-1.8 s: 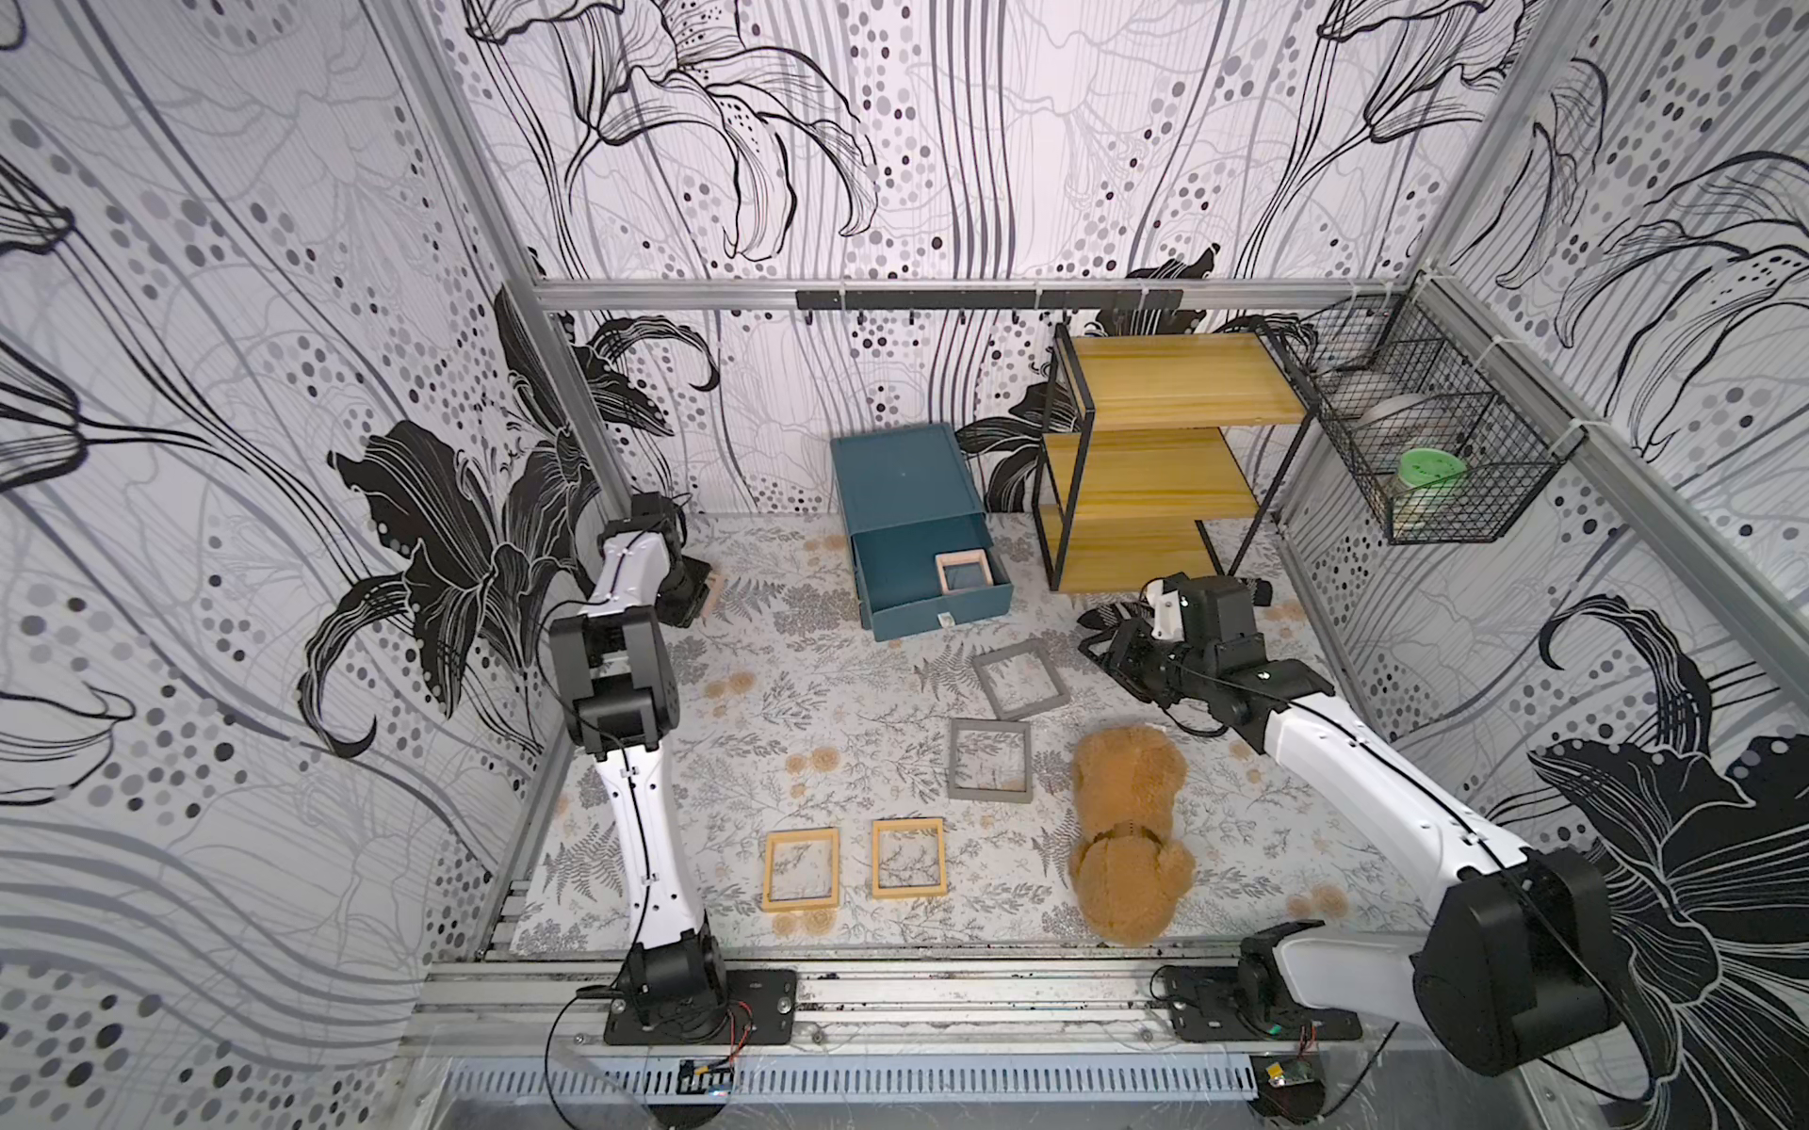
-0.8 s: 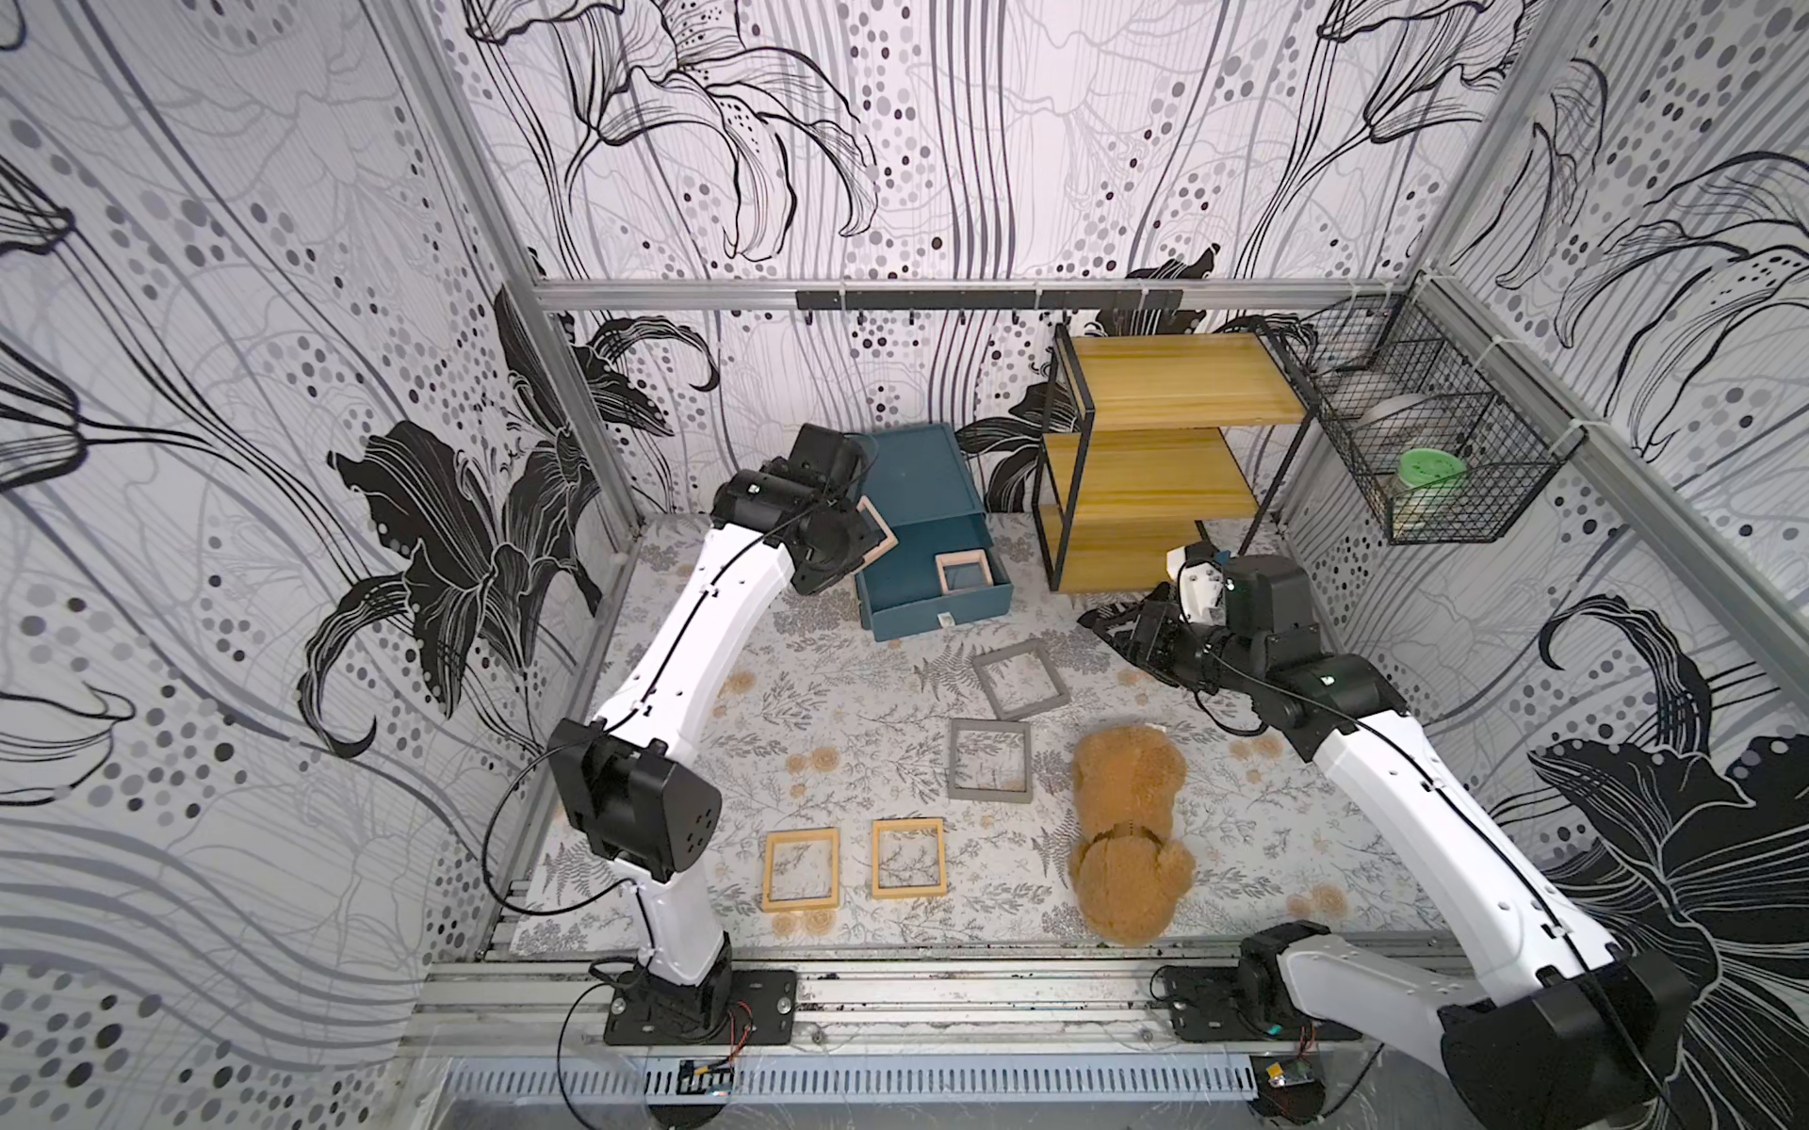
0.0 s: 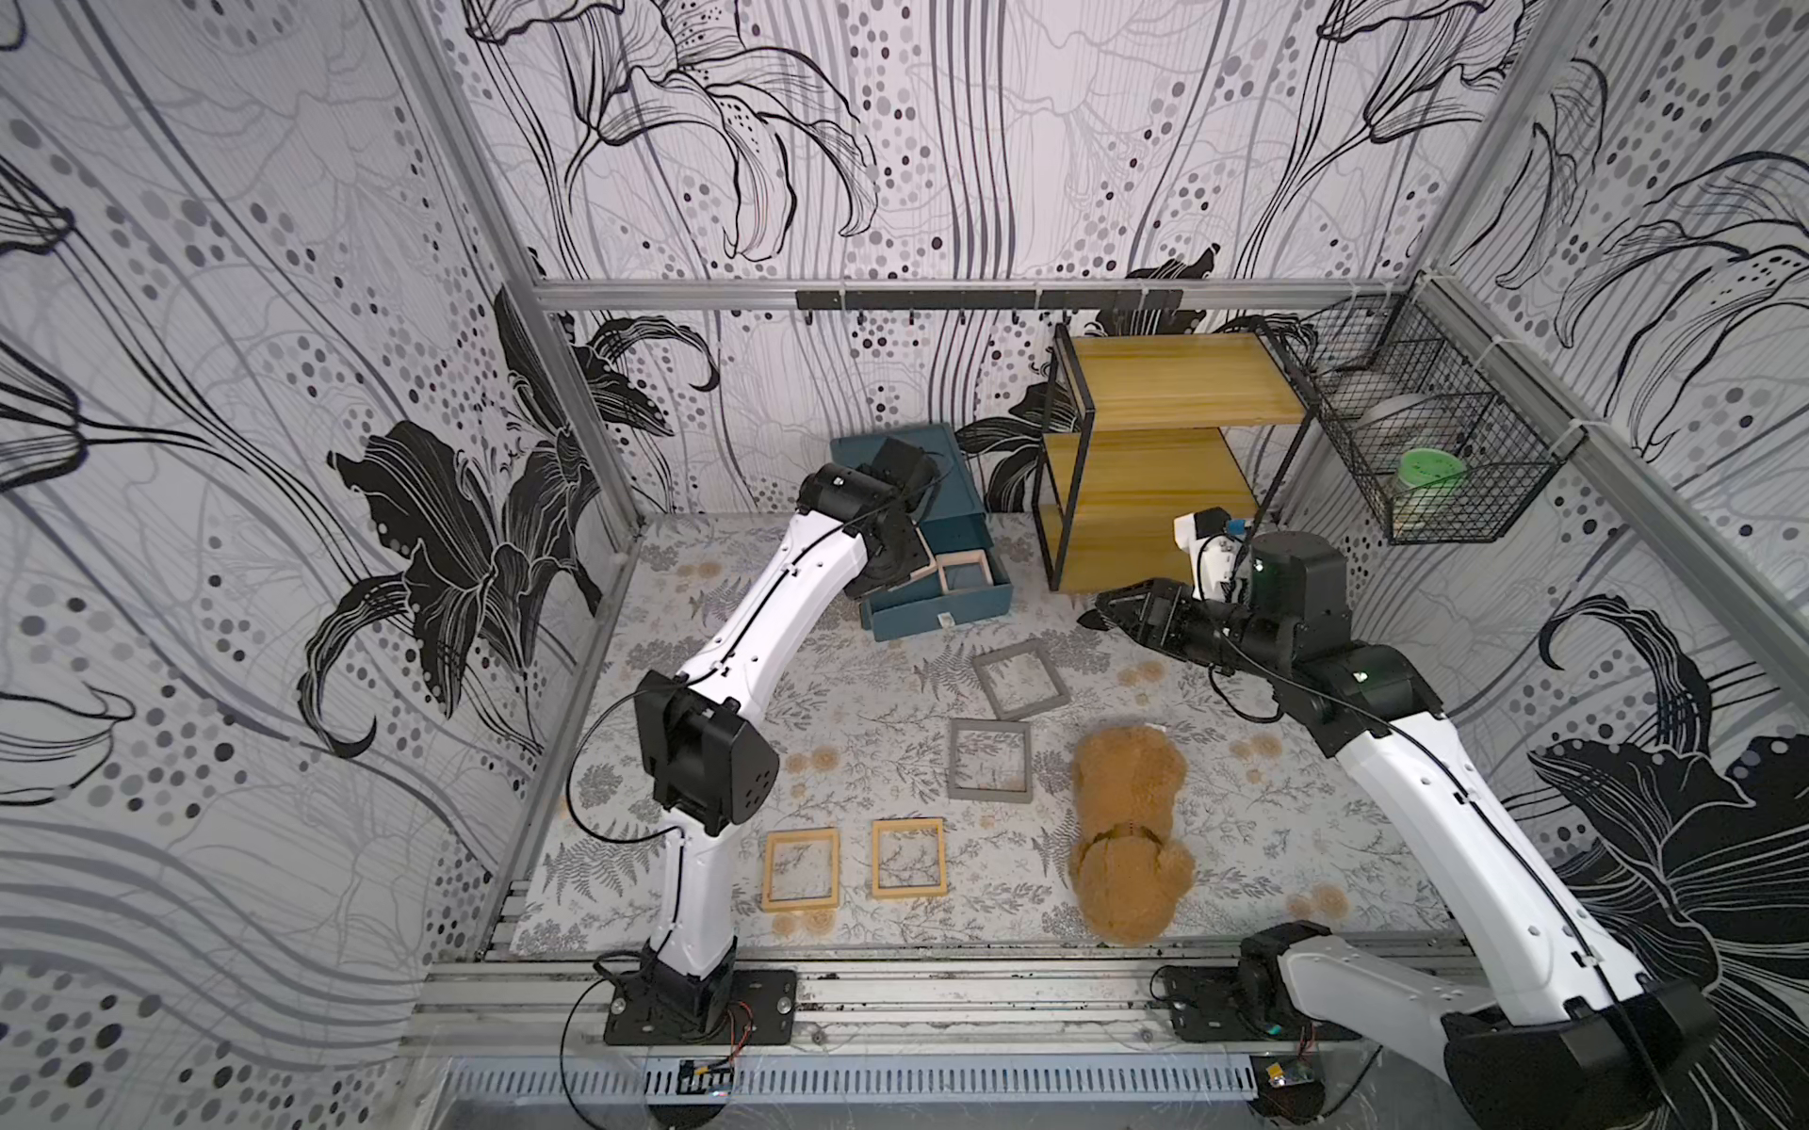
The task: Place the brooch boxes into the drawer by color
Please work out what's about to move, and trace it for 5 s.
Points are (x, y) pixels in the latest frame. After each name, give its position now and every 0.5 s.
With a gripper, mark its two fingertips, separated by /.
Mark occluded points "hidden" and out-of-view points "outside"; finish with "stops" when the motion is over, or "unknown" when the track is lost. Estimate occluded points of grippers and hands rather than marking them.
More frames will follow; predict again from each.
teal drawer: (930, 579) (930, 579) (930, 579) (930, 579) (930, 579) (930, 579) (930, 579) (930, 577) (923, 556) (917, 532) (913, 517)
left gripper: (890, 576)/(899, 568) (890, 585)/(899, 576) (890, 590)/(899, 582) (883, 581)/(904, 572) (874, 548)/(896, 539) (857, 529)/(875, 514) (853, 519)/(867, 503) stops
right gripper: (1094, 596)/(1100, 610) (1097, 596)/(1102, 610) (1097, 596)/(1102, 610) (1087, 599)/(1092, 614) (1062, 603)/(1068, 620) (1018, 617)/(1026, 634) (983, 619)/(991, 635) (969, 609)/(978, 623) (954, 581)/(962, 595) (940, 552)/(947, 566) (930, 534)/(936, 548)

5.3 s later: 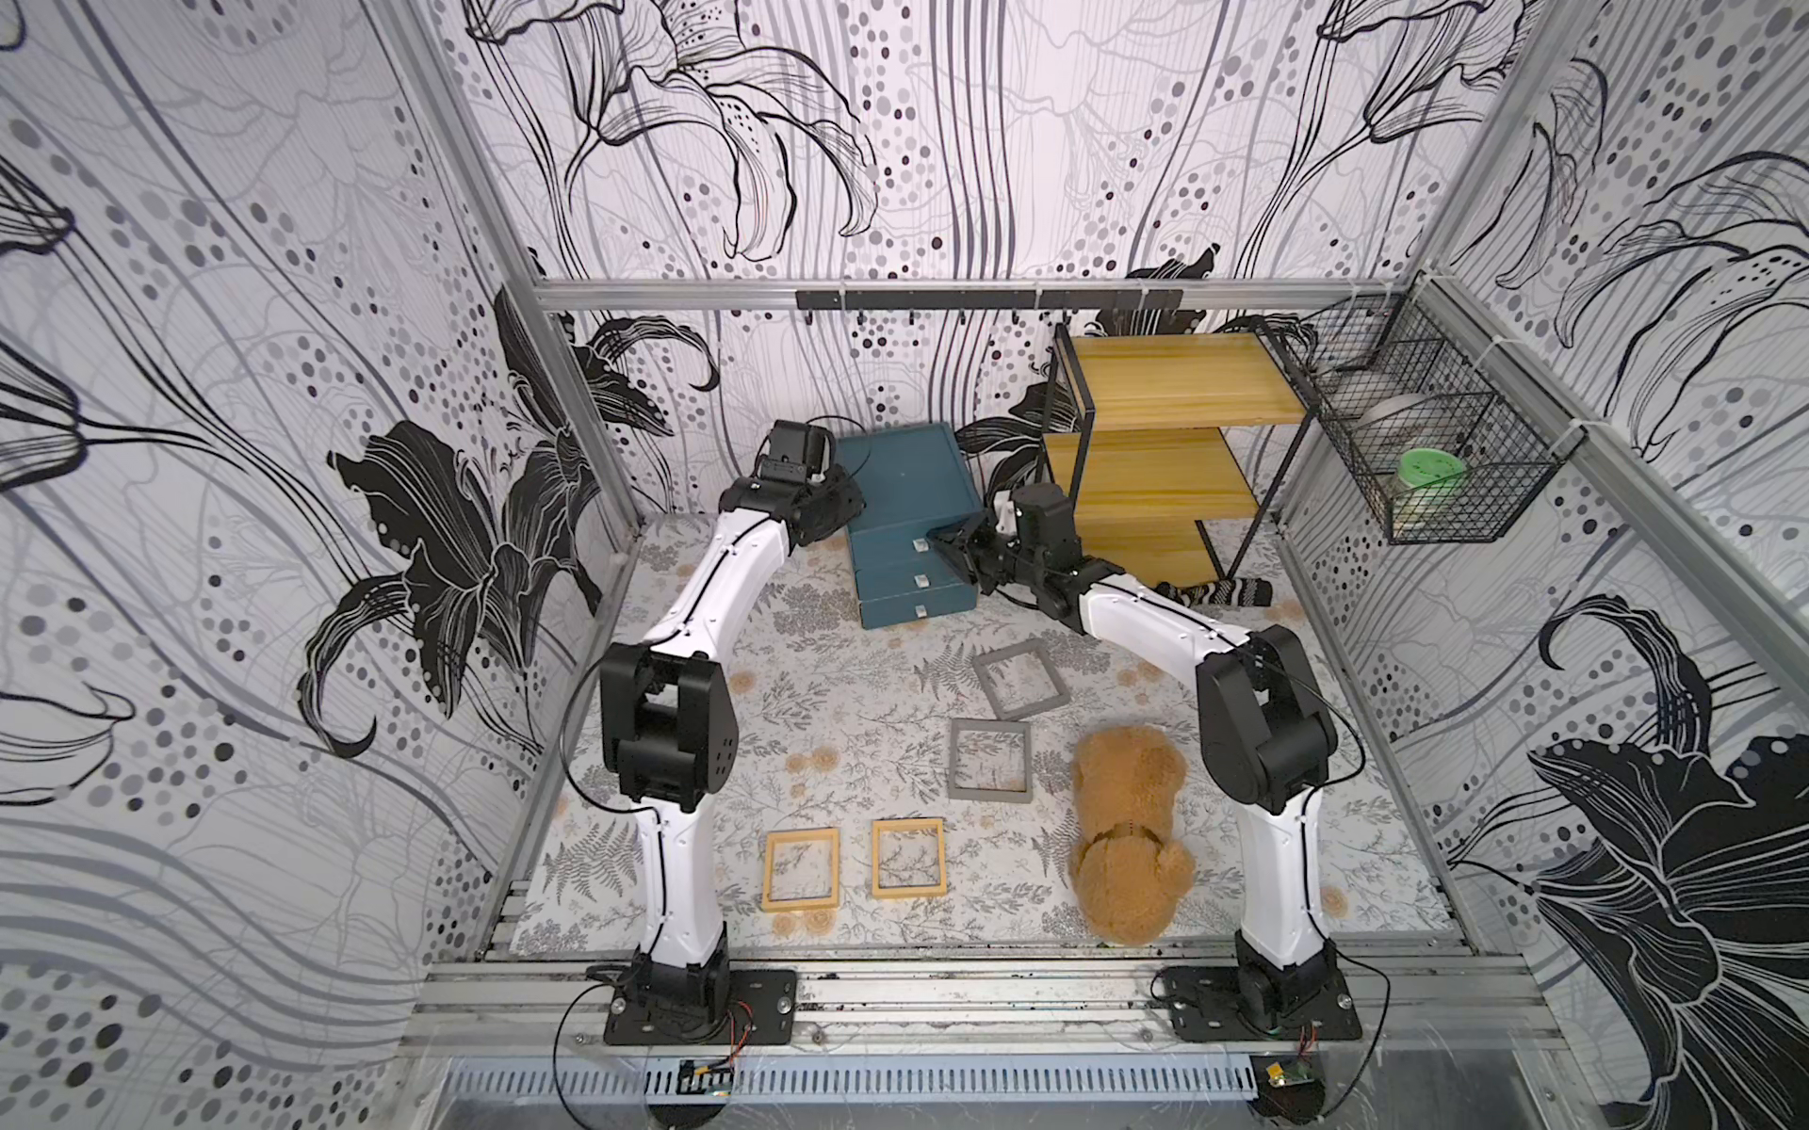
teal drawer: (913, 551) (913, 551) (913, 551) (913, 551) (914, 553) (919, 566) (928, 589) (934, 607) stops
left gripper: (851, 517)/(862, 503) (851, 517)/(862, 503) (851, 517)/(862, 503) (851, 517)/(862, 503) (851, 517)/(862, 503) (851, 517)/(862, 503) (851, 517)/(862, 503) (851, 517)/(862, 503) (851, 519)/(864, 505) (847, 543)/(859, 527) (844, 602)/(851, 584)
right gripper: (927, 531)/(933, 545) (931, 551)/(938, 567) (929, 572)/(937, 590) (919, 573)/(926, 589) (920, 579)/(925, 589) (927, 596)/(933, 604) (940, 628)/(946, 637) (948, 650)/(954, 658) (960, 644)/(967, 664) (1005, 624)/(1015, 649) (1061, 612)/(1073, 631)

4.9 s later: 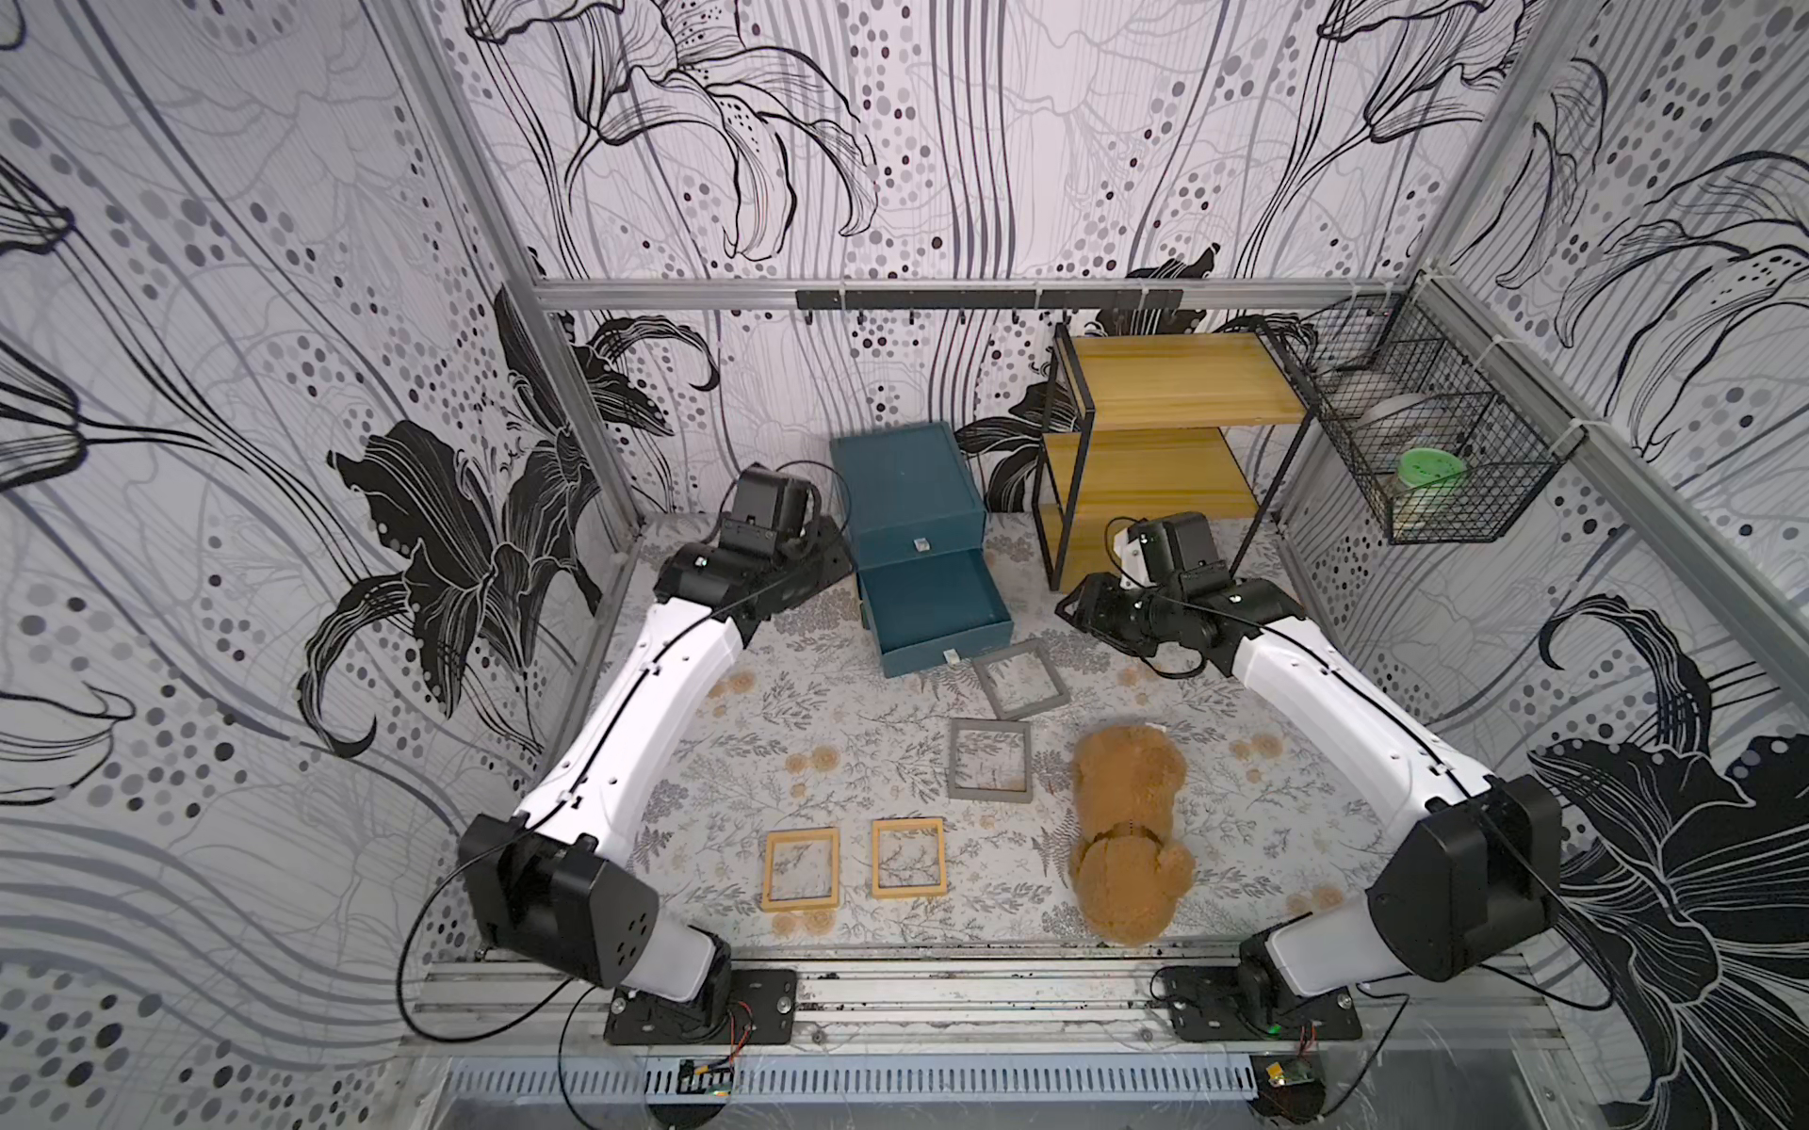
grey square brooch box: (1020, 678) (1020, 678) (1020, 678) (1020, 678) (1020, 678) (1020, 678) (1022, 677) (1027, 677) (1051, 675) (1067, 634) (1028, 551)
left gripper: (842, 573)/(851, 557) (849, 696)/(854, 676) (852, 738)/(858, 718) (861, 751)/(866, 728) (867, 746)/(873, 724) (873, 738)/(878, 718) (875, 736)/(880, 718) (878, 734)/(884, 716) (888, 732)/(895, 712) (898, 728)/(904, 708) (892, 713)/(900, 693)
right gripper: (1057, 605)/(1068, 624) (1074, 641)/(1086, 655) (1070, 663)/(1084, 674) (1051, 663)/(1066, 671) (1046, 671)/(1066, 677) (1048, 675)/(1063, 678) (1050, 675)/(1063, 677) (1054, 678)/(1066, 678) (1076, 680)/(1087, 680) (1091, 646)/(1102, 646) (1056, 565)/(1067, 565)

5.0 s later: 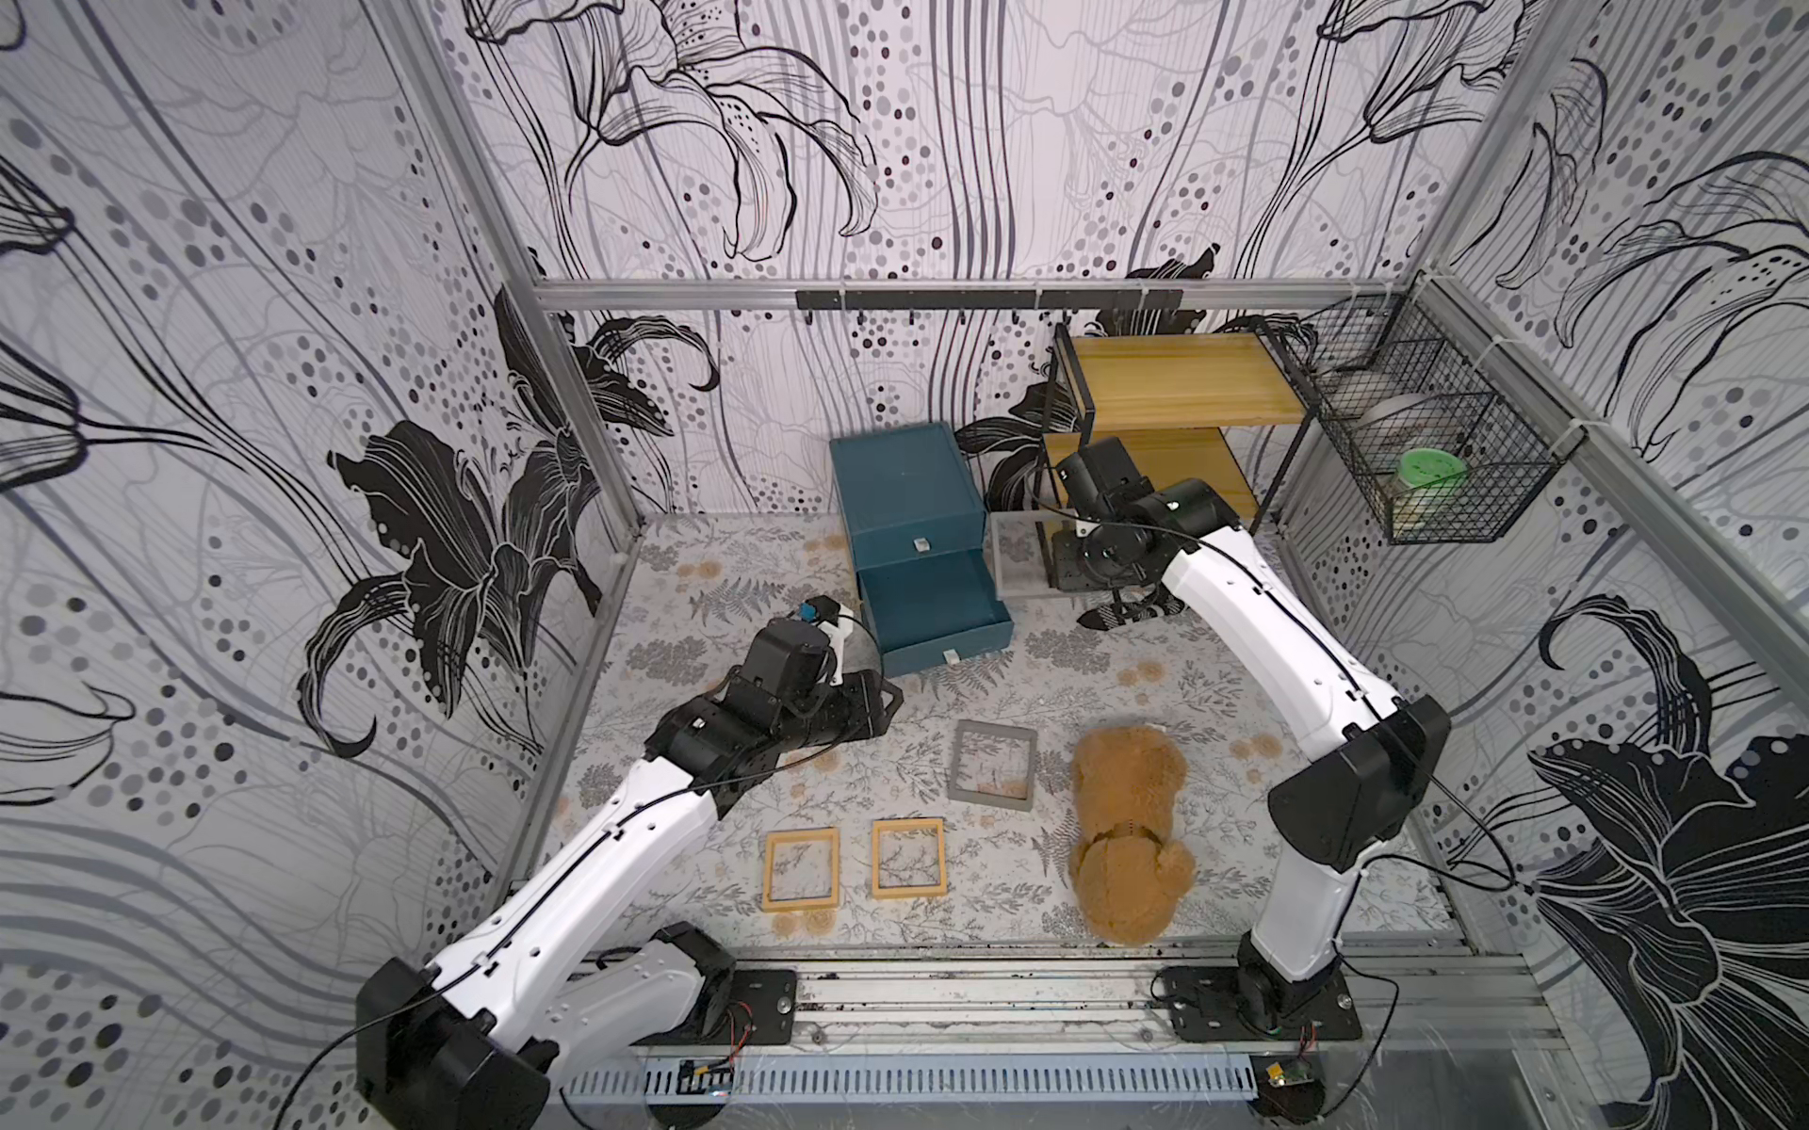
grey square brooch box: (1032, 551) (971, 555) (950, 570) (942, 588) (936, 601) stops
left gripper: (893, 715)/(902, 695) (866, 692)/(873, 670) (859, 686)/(864, 664) (859, 686)/(863, 664) (859, 686)/(862, 664) (859, 686)/(862, 664) (859, 686)/(862, 664) (864, 700)/(871, 679) (876, 730)/(883, 711) (887, 748)/(893, 732) (896, 762)/(902, 747)
right gripper: (1060, 565)/(1071, 565) (1002, 563)/(1013, 563) (980, 574)/(991, 574) (971, 591)/(982, 591) (962, 604)/(973, 604) (958, 608)/(970, 607) (953, 610)/(975, 607) (973, 639)/(996, 637) (998, 728)/(1020, 730) (1003, 780)/(1026, 783) (1008, 787)/(1030, 789)

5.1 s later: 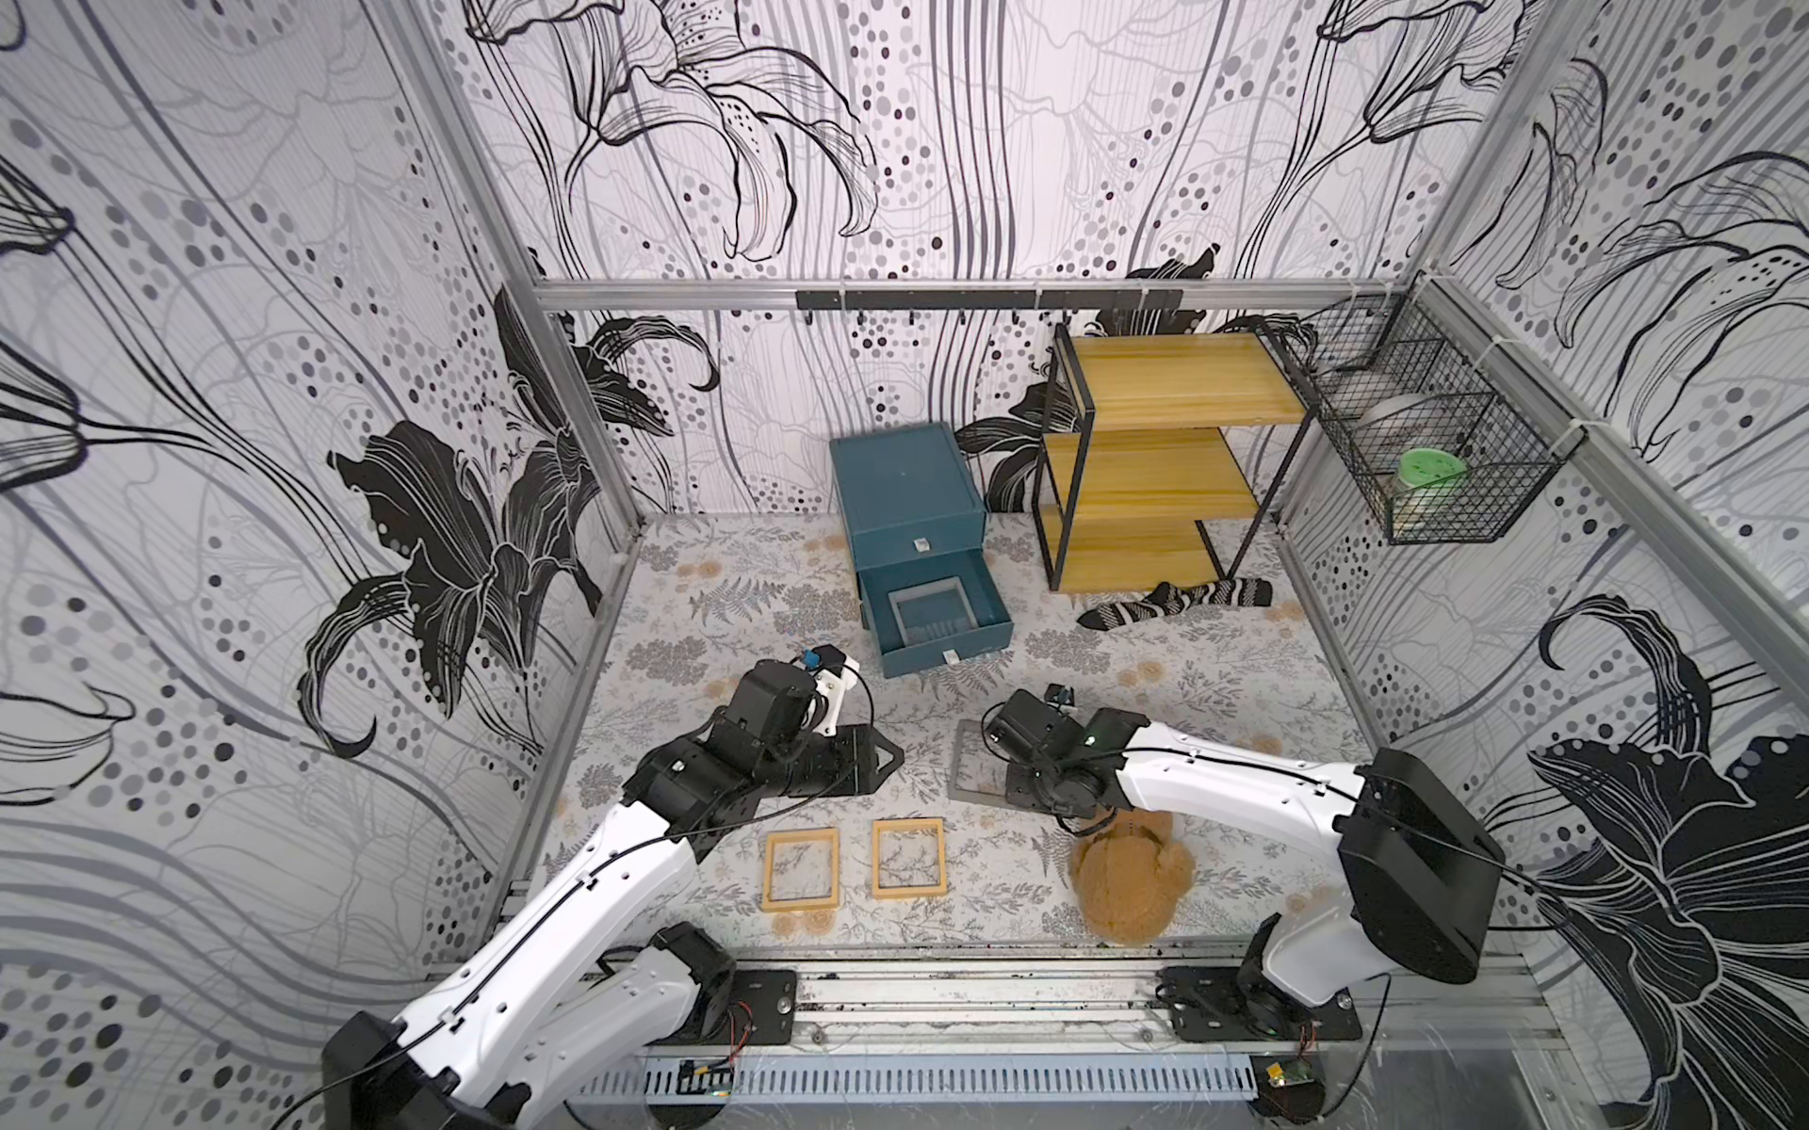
grey square brooch box: (992, 763) (992, 763) (992, 760) (992, 757) (997, 750) (1002, 722) (992, 665) (971, 612) (950, 590) (938, 588) (931, 593)
left gripper: (899, 766)/(904, 751) (901, 766)/(907, 751) (903, 766)/(909, 751) (904, 766)/(910, 751) (906, 762)/(912, 748) (909, 747)/(916, 732) (903, 716)/(912, 699) (882, 686)/(888, 666) (856, 663)/(859, 640) (843, 651)/(846, 628) (842, 650)/(845, 627)
right gripper: (1009, 788)/(1032, 791) (1011, 786)/(1030, 789) (1013, 784)/(1027, 787) (1014, 783)/(1025, 785) (1017, 776)/(1028, 779) (1023, 747)/(1034, 749) (1018, 689)/(1029, 689) (999, 627)/(1010, 627) (978, 597)/(990, 597) (964, 594)/(976, 594) (957, 598)/(968, 598)

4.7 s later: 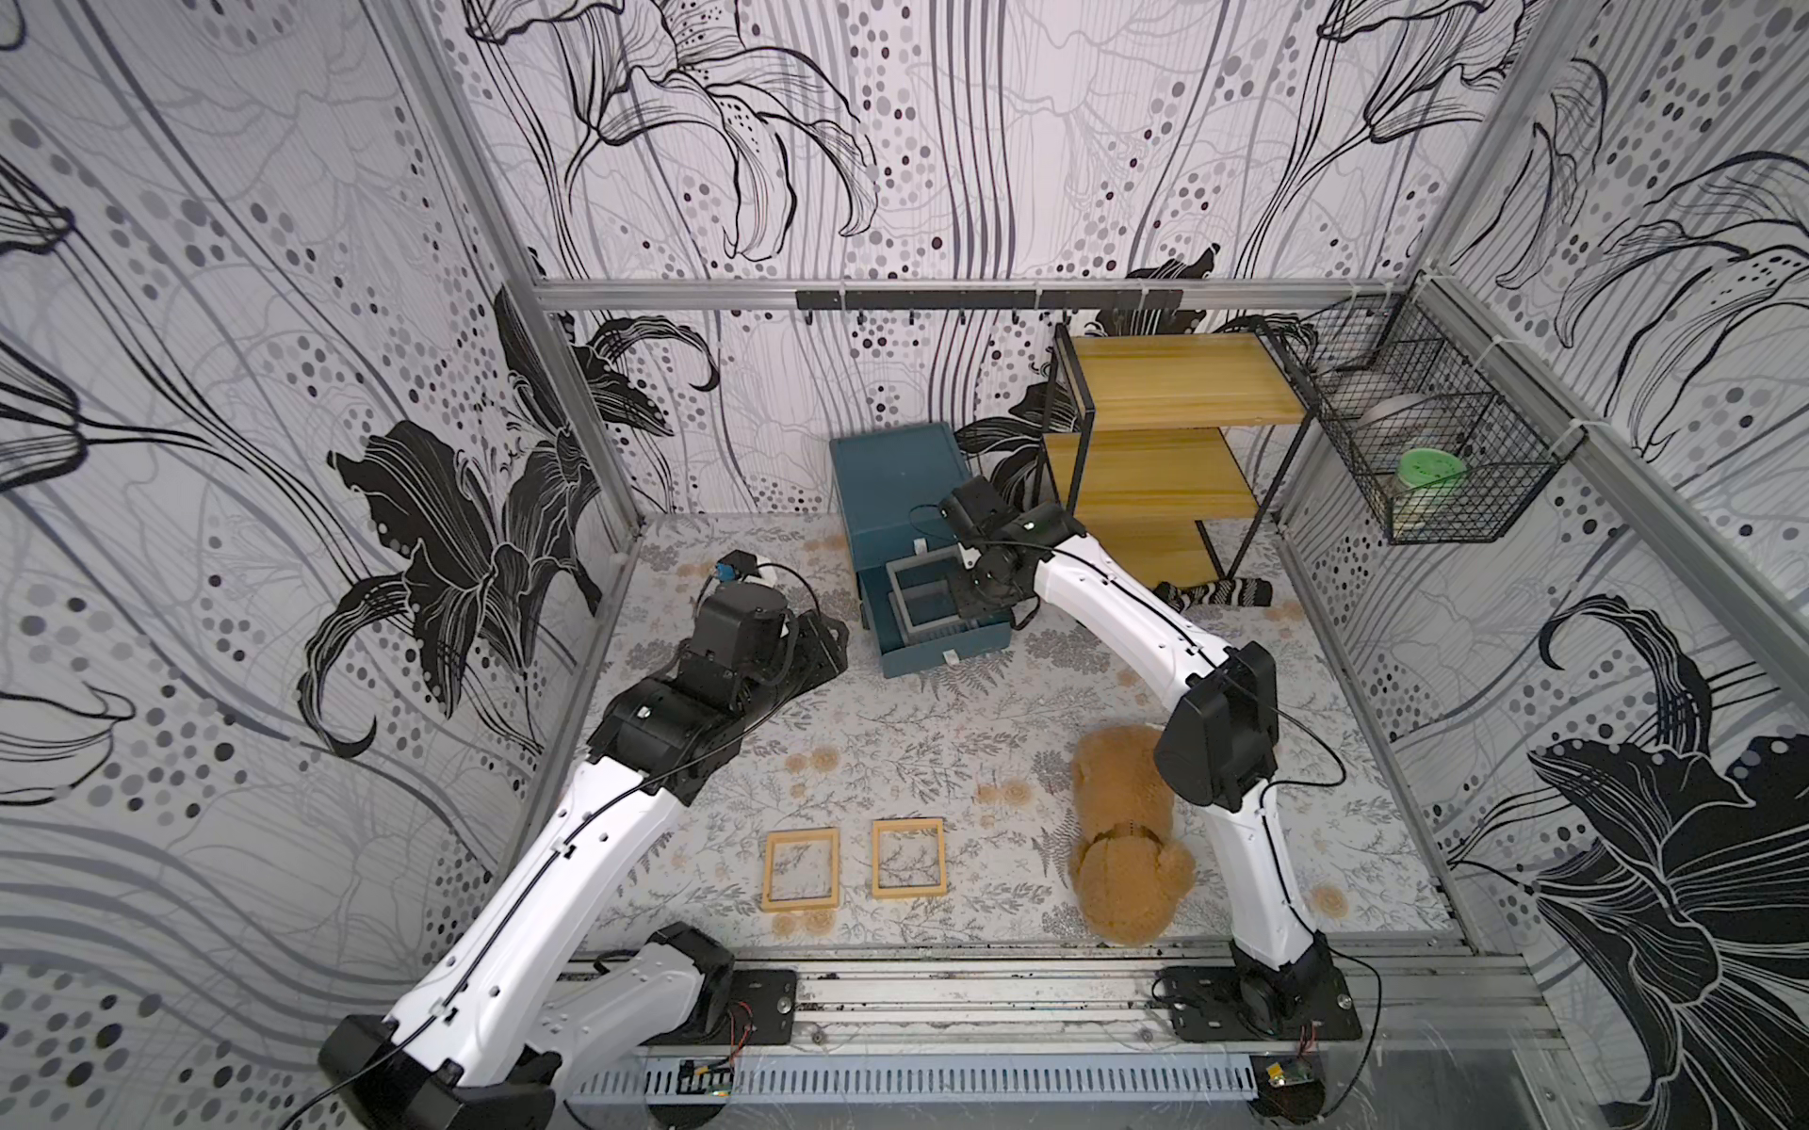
left gripper: (842, 650)/(845, 627) (843, 650)/(846, 627) (845, 650)/(848, 627) (847, 647)/(853, 625) (848, 618)/(851, 597) (851, 575)/(856, 555) (855, 540)/(860, 521) stops
right gripper: (961, 596)/(972, 596) (955, 600)/(966, 600) (953, 604)/(964, 604) (948, 605)/(968, 602) (963, 586)/(983, 584) (978, 622)/(994, 627) (984, 654)/(997, 665) (983, 658)/(994, 670) (979, 657)/(990, 668) (971, 651)/(983, 662) (964, 641)/(975, 653)

